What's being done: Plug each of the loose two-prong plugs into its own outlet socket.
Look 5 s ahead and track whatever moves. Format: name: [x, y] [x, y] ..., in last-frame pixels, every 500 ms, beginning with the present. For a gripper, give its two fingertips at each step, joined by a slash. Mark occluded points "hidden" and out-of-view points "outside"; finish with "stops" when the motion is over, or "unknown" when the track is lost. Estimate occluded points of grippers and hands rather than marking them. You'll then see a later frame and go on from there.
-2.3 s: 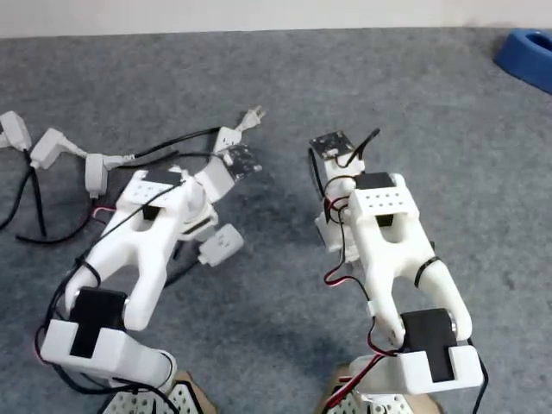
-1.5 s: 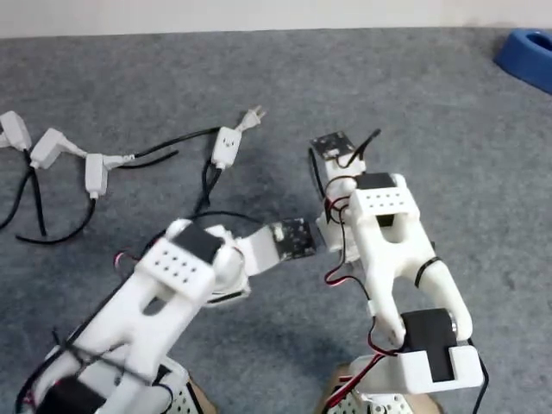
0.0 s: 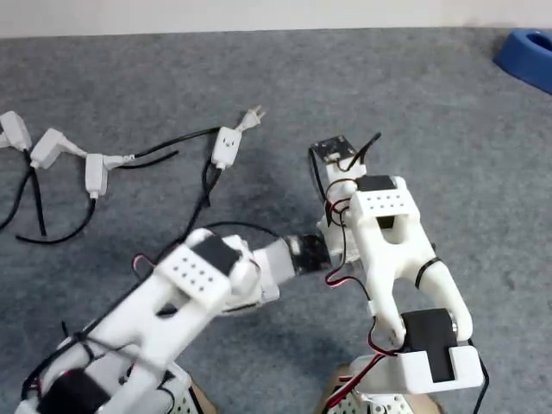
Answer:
white outlet socket with black cord: hidden hidden hidden [262, 273] [267, 271] [267, 271] [263, 266] [251, 254] [248, 256] [245, 253] [241, 249]
left gripper: [241, 292]/[236, 266] [238, 300]/[233, 274] [239, 295]/[233, 270] [238, 289]/[231, 265] [247, 285]/[239, 259] [264, 284]/[257, 257] [267, 277]/[260, 252] [254, 264]/[247, 240] [239, 252]/[230, 226] [237, 249]/[228, 223] [239, 248]/[229, 223]
right gripper: [336, 244]/[356, 239] [336, 244]/[356, 239] [336, 244]/[356, 239] [364, 242]/[384, 240] [426, 251]/[446, 256] [461, 271]/[478, 280] [468, 274]/[486, 285] stops

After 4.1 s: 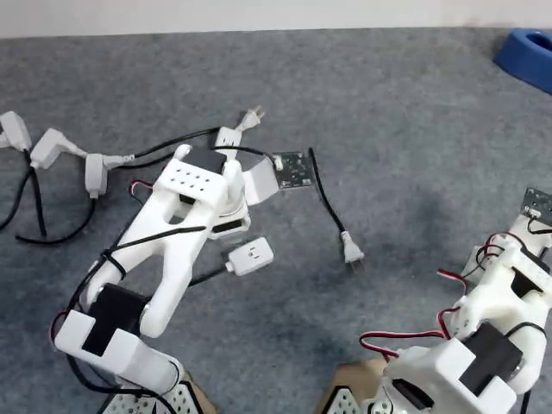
white outlet socket with black cord: [248, 257] [244, 252] [240, 248] [239, 246] [240, 246] [243, 250] [256, 269] [277, 301] [279, 286] [279, 290] [277, 315]
left gripper: [235, 250]/[227, 223] [238, 249]/[228, 223] [240, 247]/[230, 223] [243, 248]/[232, 224] [247, 251]/[235, 227] [251, 259]/[240, 234] [262, 283]/[256, 257] [279, 316]/[280, 288] [281, 299]/[281, 272] [278, 305]/[281, 275] [274, 336]/[283, 298]

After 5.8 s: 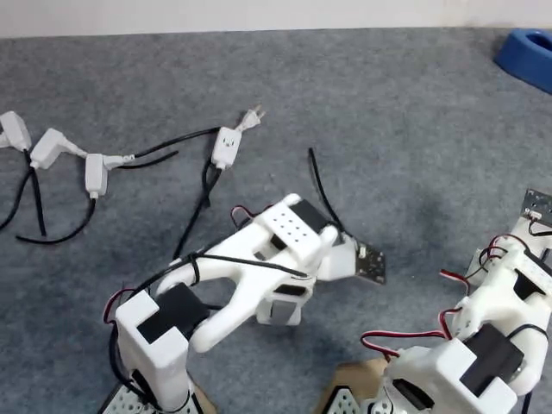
white outlet socket with black cord: [278, 311] [277, 305] [278, 308] [269, 270] [288, 333] [284, 342] stops
left gripper: [279, 323]/[284, 295] [279, 298]/[282, 270] [279, 323]/[283, 294] [269, 283]/[271, 256] [283, 344]/[296, 319] [265, 349]/[285, 306] [270, 353]/[286, 309] [282, 350]/[290, 321] [289, 333]/[293, 310] [292, 325]/[294, 304] [287, 338]/[291, 315]
right gripper: [470, 276]/[487, 286] [470, 276]/[487, 286] [470, 276]/[487, 286] [470, 276]/[487, 286] [470, 276]/[487, 286] [470, 276]/[487, 286] [468, 278]/[486, 288] [466, 305]/[483, 316] [463, 316]/[479, 327] stops

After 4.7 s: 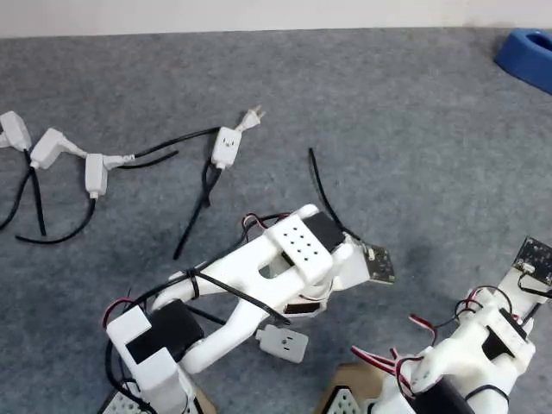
white outlet socket with black cord: [282, 343] [279, 351] [273, 365] [273, 365] [273, 361] [274, 343] [275, 331] [275, 318] [276, 307] [280, 295] [285, 277]
left gripper: [293, 323]/[295, 303] [289, 324]/[291, 302] [289, 307]/[289, 287] [274, 358]/[276, 330] [261, 373]/[266, 343] [270, 356]/[275, 330] [268, 344]/[272, 318] [267, 332]/[269, 305] [267, 320]/[269, 294] [271, 307]/[274, 282] [279, 285]/[281, 262]

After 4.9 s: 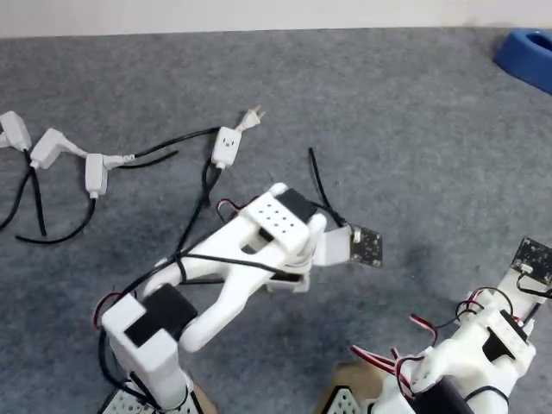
white outlet socket with black cord: [285, 279] [288, 267] [288, 271] [287, 275] [287, 276] [287, 273] [287, 273] [287, 273] [287, 268] [286, 258] [286, 256]
left gripper: [280, 292]/[282, 267] [275, 261]/[276, 243] [275, 260]/[276, 242] [276, 258]/[276, 241] [275, 249]/[275, 231] [273, 228]/[271, 210] [274, 251]/[273, 231] [275, 274]/[275, 253] [282, 274]/[282, 254] [278, 257]/[276, 238] [280, 254]/[277, 234]

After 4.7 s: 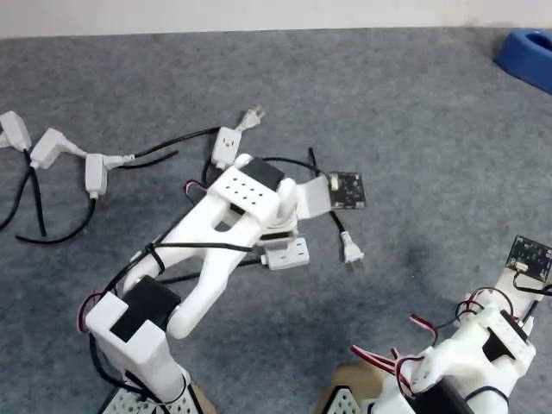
white outlet socket with black cord: [285, 254] [286, 257] [286, 259] [286, 258] [285, 256] [285, 256] [278, 258] [270, 281] [268, 314] [268, 307] [270, 288]
left gripper: [276, 249]/[273, 231] [282, 257]/[279, 236] [288, 265]/[284, 241] [287, 247]/[283, 222] [291, 256]/[286, 223] [289, 276]/[286, 238] [278, 278]/[278, 244] [270, 298]/[272, 267] [267, 332]/[270, 300] [266, 324]/[268, 293] [267, 305]/[268, 274]
right gripper: [461, 317]/[478, 328] [461, 317]/[478, 328] [461, 317]/[478, 328] [461, 317]/[478, 328] [461, 317]/[478, 328] [461, 317]/[478, 328] [461, 317]/[478, 328] [460, 316]/[477, 327] [457, 314]/[475, 324] [450, 307]/[469, 314] [444, 301]/[464, 306]

